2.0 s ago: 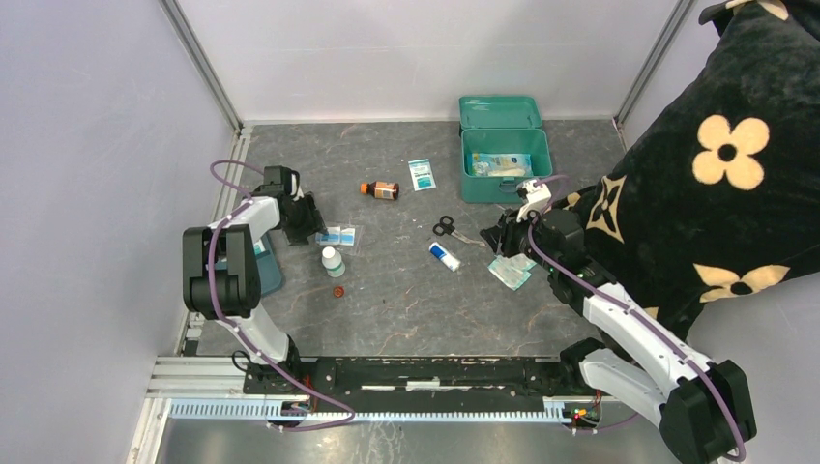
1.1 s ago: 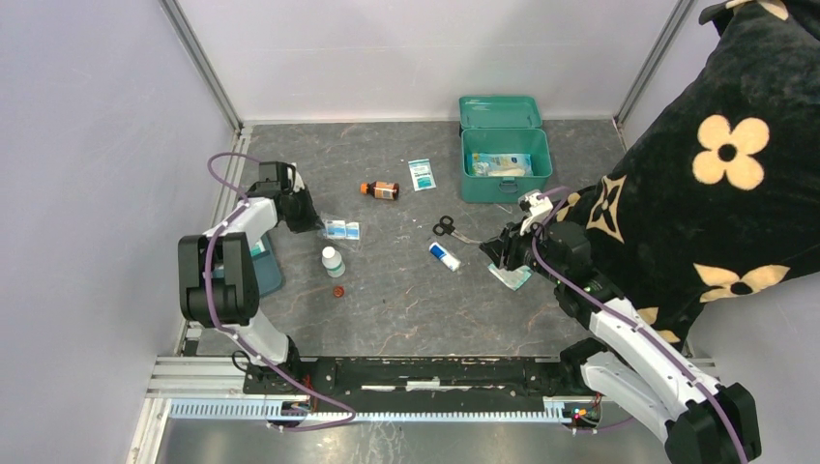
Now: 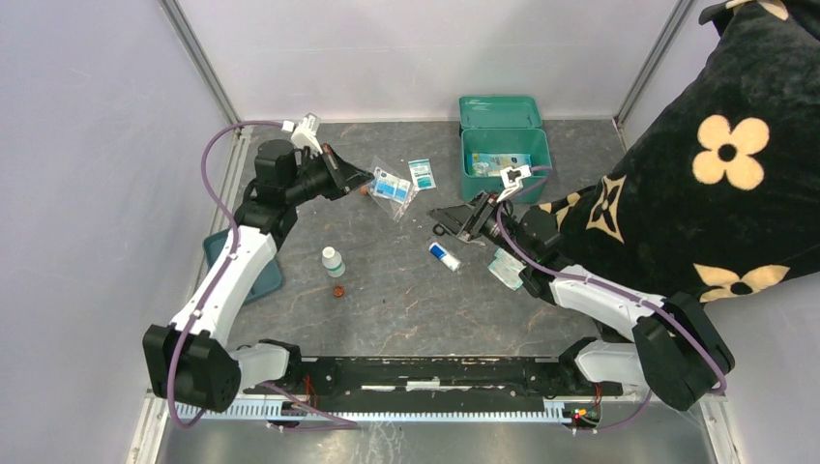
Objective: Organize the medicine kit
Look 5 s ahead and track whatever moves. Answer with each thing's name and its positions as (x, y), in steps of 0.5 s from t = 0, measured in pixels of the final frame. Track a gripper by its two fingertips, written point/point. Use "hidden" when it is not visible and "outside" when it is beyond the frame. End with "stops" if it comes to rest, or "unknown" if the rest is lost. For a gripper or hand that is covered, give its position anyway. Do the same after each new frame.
clear bag of blue-white wipes: (392, 188) (409, 190) (415, 187) (444, 155) (481, 131) (490, 157) stops
robot's left gripper: (373, 176)/(373, 176) (390, 178)/(390, 178) (391, 177)/(391, 177) (365, 185)/(386, 178) (348, 201)/(373, 195) (335, 208)/(363, 204) (322, 211)/(352, 207) (311, 225)/(342, 221) (315, 245)/(342, 241) (320, 249)/(341, 246) (323, 252)/(334, 250)
robot's right gripper: (429, 211)/(438, 210) (423, 202)/(431, 201) (423, 197)/(423, 197) (470, 149)/(470, 149) (489, 132)/(489, 132) (502, 148)/(512, 144) (529, 138)/(561, 134) (537, 165)/(574, 167) (520, 179)/(552, 178) (518, 193)/(549, 192) (518, 194)/(550, 192)

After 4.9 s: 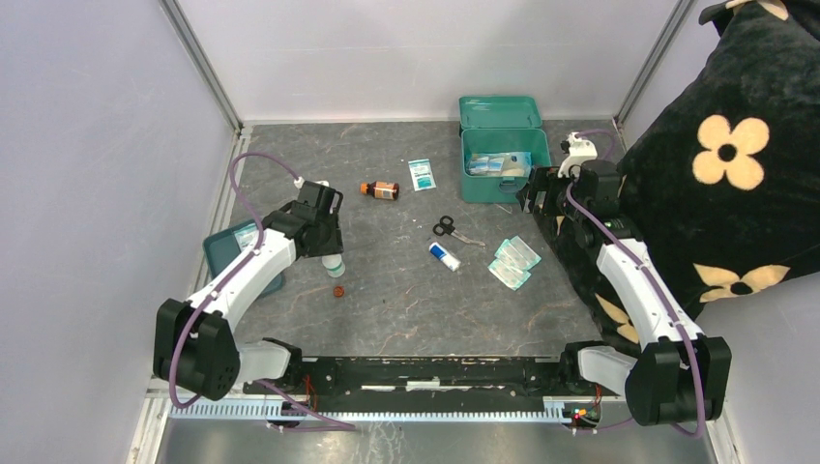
white plastic bottle: (333, 261) (335, 256) (370, 226) (402, 252) (410, 256) (409, 253) (430, 218) (484, 138) (484, 136) (477, 150) (476, 153)
robot's left gripper: (322, 251)/(338, 249) (321, 251)/(333, 249) (347, 214)/(357, 214) (384, 233)/(391, 238) (396, 242)/(402, 248) (396, 240)/(402, 246) (357, 195)/(387, 203) (324, 202)/(357, 203) stops
robot's right gripper: (518, 194)/(549, 192) (517, 196)/(548, 192) (444, 246)/(460, 215) (420, 270)/(428, 229) (407, 270)/(412, 236) (405, 266)/(407, 250) (424, 241)/(433, 229) (480, 156)/(495, 153) (480, 149)/(493, 148) (475, 159)/(487, 159) (477, 161)/(493, 160)

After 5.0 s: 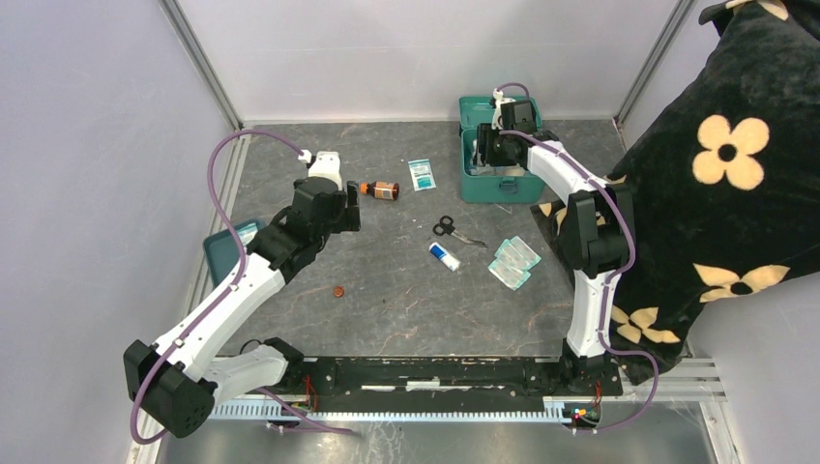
brown bottle with orange cap: (381, 190) (381, 190) (381, 190) (381, 190) (381, 190) (382, 195) (392, 211) (401, 228) hidden (415, 177) hidden
robot's left gripper: (324, 206)/(355, 208) (327, 210)/(358, 212) (323, 215)/(354, 215) (299, 225)/(332, 220) stops
robot's right gripper: (477, 161)/(494, 160) (490, 149)/(511, 146) (427, 184)/(443, 165) (390, 193)/(399, 167) (383, 197)/(391, 174) (384, 202)/(391, 190) (398, 224)/(407, 213) (404, 242)/(418, 227) (401, 236)/(410, 225) (402, 220)/(413, 210) (477, 150)/(492, 145)

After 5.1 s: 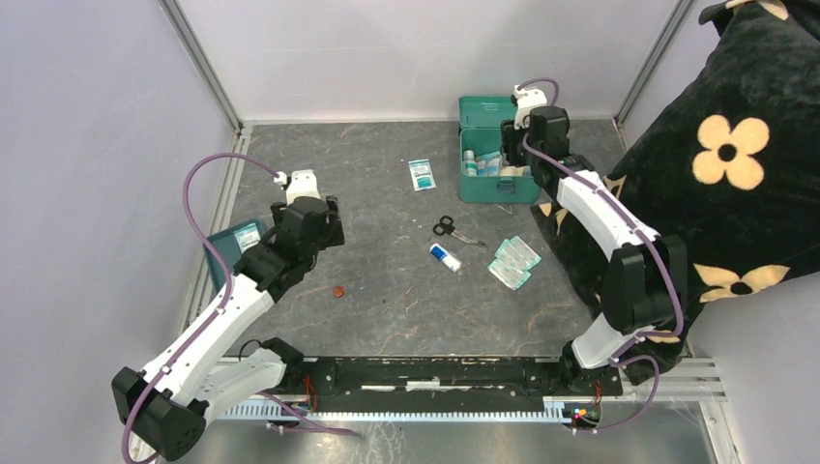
blue and white tube: (445, 256) (445, 256) (445, 256) (445, 256) (445, 256) (445, 256) (445, 256) (445, 256) (461, 207) (504, 143) (502, 159)
robot's left gripper: (301, 227)/(334, 223) (303, 228)/(336, 224) (304, 229)/(336, 225) (313, 234)/(346, 228) (316, 254)/(346, 243) (318, 257)/(347, 245) (317, 260)/(346, 248) (317, 262)/(346, 250) (319, 261)/(347, 250) (319, 263)/(348, 251) (319, 273)/(347, 262)
robot's right gripper: (503, 149)/(518, 145) (511, 161)/(530, 158) (513, 147)/(539, 143) (539, 163)/(575, 167) (508, 209)/(536, 207) (453, 269)/(473, 257) (443, 259)/(458, 248) (444, 259)/(449, 255) (457, 201)/(462, 198) (508, 149)/(515, 148) (504, 153)/(522, 152)

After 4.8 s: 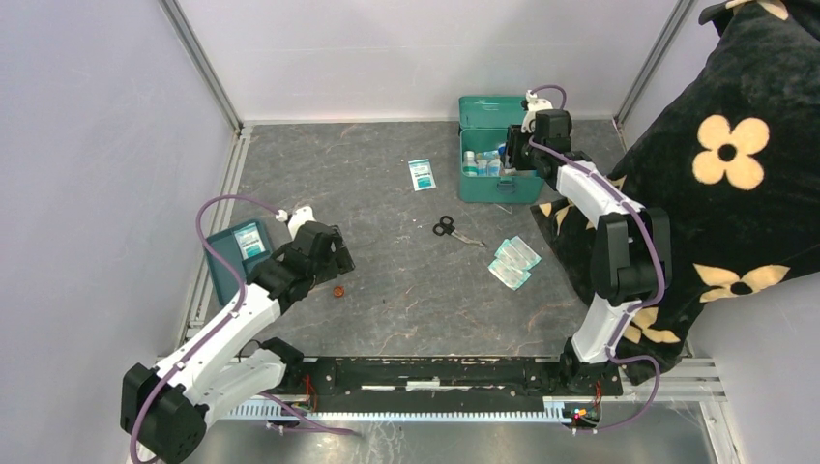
blue and white tube: (505, 156) (495, 164) (489, 169) stops
small round red tin: (338, 291) hidden hidden hidden hidden hidden hidden (432, 296) hidden hidden hidden
robot's left gripper: (319, 269)/(348, 258) (319, 286)/(344, 276) (326, 296)/(348, 288) (324, 295)/(341, 288) (333, 289)/(343, 286) (391, 286)/(399, 286) (422, 289)/(444, 294) (382, 231)/(412, 230) (303, 215)/(334, 207) (300, 223)/(331, 216) (299, 223)/(330, 216)
robot's right gripper: (503, 157)/(516, 157) (518, 156)/(539, 155) (519, 184)/(539, 182) (517, 187)/(537, 185) (517, 187)/(537, 185) (519, 191)/(539, 189) (521, 198)/(542, 195) (486, 223)/(508, 216) (431, 295)/(449, 277) (429, 304)/(445, 287) (425, 301)/(436, 290)

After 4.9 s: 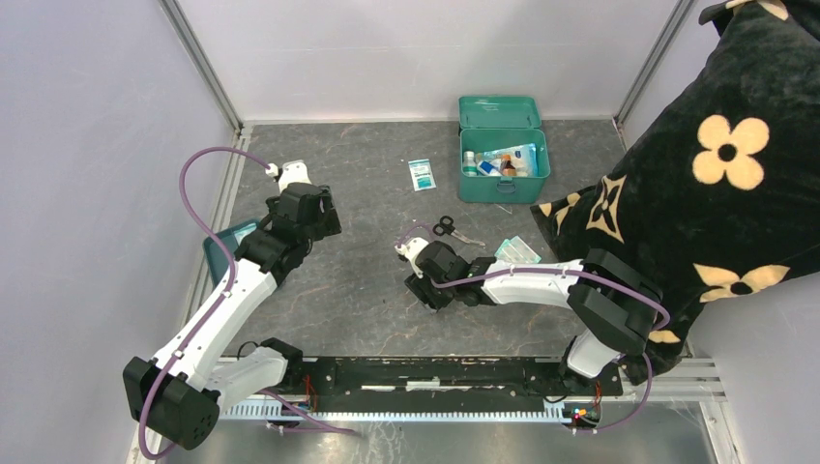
teal divided tray: (243, 263) (243, 263) (243, 263) (243, 263) (243, 263) (243, 263) (246, 263) (279, 254) (342, 243) (363, 243) (373, 242)
robot's left gripper: (299, 223)/(330, 216) (299, 223)/(330, 216) (299, 223)/(330, 216) (300, 223)/(331, 216) (291, 230)/(320, 220) (262, 254)/(288, 238) (274, 266)/(287, 257) (304, 259)/(305, 259) (380, 256)/(380, 255) (401, 252)/(411, 251) (386, 224)/(403, 222)
robot's right gripper: (424, 302)/(436, 289) (428, 298)/(434, 291) (433, 242)/(440, 237) (484, 139)/(492, 137) (489, 156)/(507, 153) (480, 193)/(498, 189) (485, 197)/(504, 192) (487, 199)/(507, 193) (489, 202)/(509, 196) (490, 211)/(510, 205) (493, 236)/(514, 231)

